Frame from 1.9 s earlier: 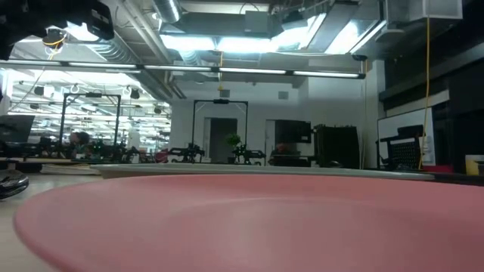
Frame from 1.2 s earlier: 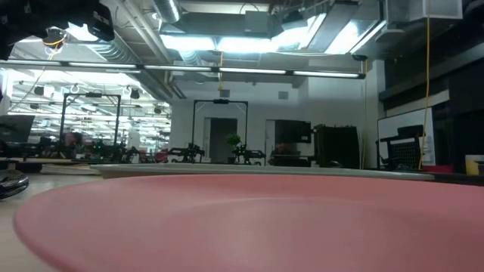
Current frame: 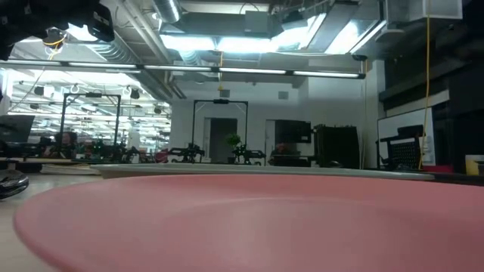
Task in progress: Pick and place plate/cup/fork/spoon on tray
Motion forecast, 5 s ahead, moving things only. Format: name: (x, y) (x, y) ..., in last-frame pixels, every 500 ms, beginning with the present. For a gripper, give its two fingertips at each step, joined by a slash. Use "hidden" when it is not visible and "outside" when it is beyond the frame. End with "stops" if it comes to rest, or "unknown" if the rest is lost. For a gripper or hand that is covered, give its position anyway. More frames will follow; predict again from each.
yellow cup: hidden (340, 9) (307, 108) (319, 128) (331, 149) stops
robot's right gripper: outside (340, 2)/(340, 2) (315, 108)/(315, 108) (336, 141)/(336, 141) (335, 141)/(337, 141) (335, 141)/(338, 141) (335, 141)/(337, 141) (334, 140)/(337, 140) (333, 140)/(336, 140) (332, 139)/(337, 139) (329, 126)/(336, 126)

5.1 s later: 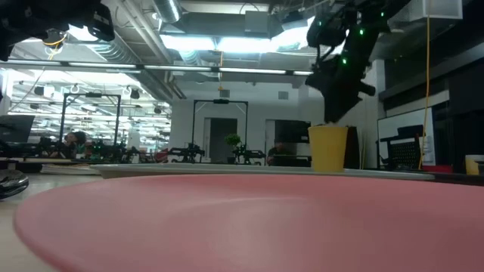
pink plate: (277, 231) (277, 231) (277, 231) (277, 231) (277, 231) (277, 231) (275, 229) (263, 217) (249, 219) (244, 134) (250, 134)
robot's right gripper: (326, 119)/(333, 119) (292, 43)/(292, 54) outside/(284, 11) outside (380, 46)/(392, 59) (410, 148)/(429, 156) (404, 176)/(420, 181) (391, 199)/(407, 205) (364, 182)/(365, 182) (312, 69)/(312, 69) (310, 99)/(310, 99)

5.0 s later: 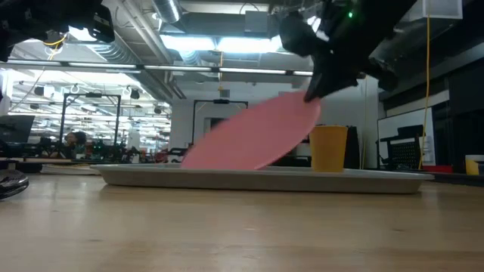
pink plate: (250, 134) (268, 145) (275, 147) (275, 153) (272, 161) (269, 168) stops
robot's right gripper: (310, 99)/(310, 99) (324, 114)/(330, 115) (333, 118)/(339, 118) (331, 118)/(341, 119) (310, 117)/(319, 119) (281, 165)/(291, 166) (275, 175)/(284, 175) (269, 169)/(278, 169) (237, 117)/(246, 122) (265, 66)/(271, 76) (354, 86)/(356, 99)

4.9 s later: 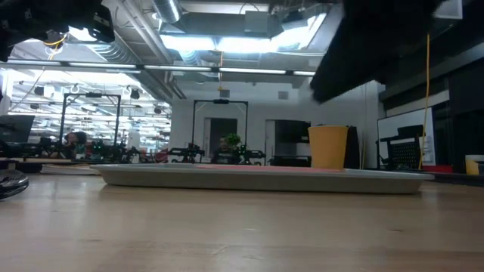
robot's right gripper: (319, 78)/(322, 89) (400, 105)/(396, 117) (441, 49)/(419, 59) (399, 76)/(386, 81) (402, 50)/(390, 57) (415, 52)/(403, 58) (405, 50)/(395, 56) (409, 54)/(398, 59) stops

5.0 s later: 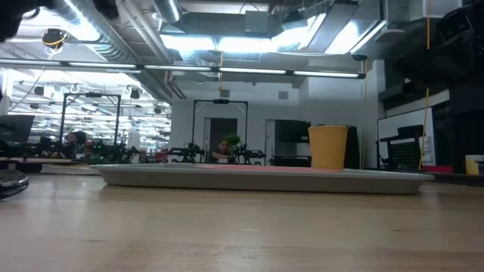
black spoon: (9, 185) (9, 185) (9, 185) (9, 185) (9, 185) (9, 185) (9, 185) (9, 185) (40, 190) (56, 192) (56, 192)
robot's left gripper: outside outside outside outside outside outside outside outside (30, 200)/(34, 199) outside outside

